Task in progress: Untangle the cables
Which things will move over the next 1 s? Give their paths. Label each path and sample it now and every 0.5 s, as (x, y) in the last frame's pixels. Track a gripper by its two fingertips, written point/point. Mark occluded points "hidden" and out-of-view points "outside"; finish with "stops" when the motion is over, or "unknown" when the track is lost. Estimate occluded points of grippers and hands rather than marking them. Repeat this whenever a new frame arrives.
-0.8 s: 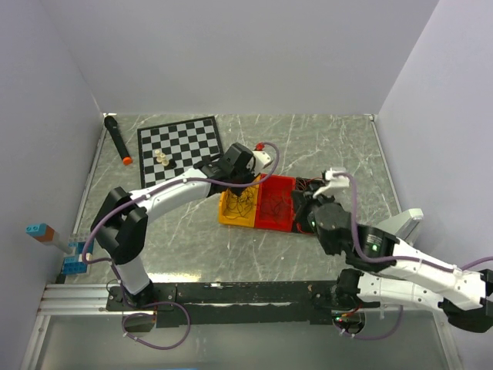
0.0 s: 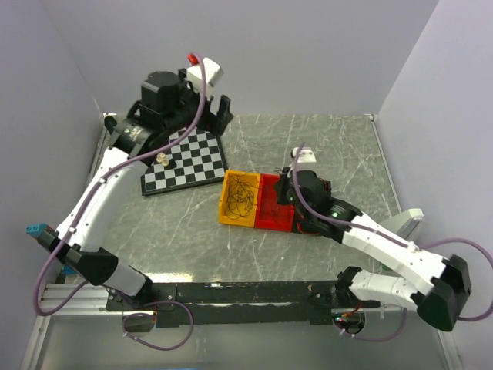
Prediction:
robot's left gripper: (208, 100)/(233, 117) (181, 117)/(208, 130) (164, 113)/(193, 121)
robot's right gripper: (275, 184)/(275, 184) (274, 205)/(279, 204) (262, 197)/(287, 197)

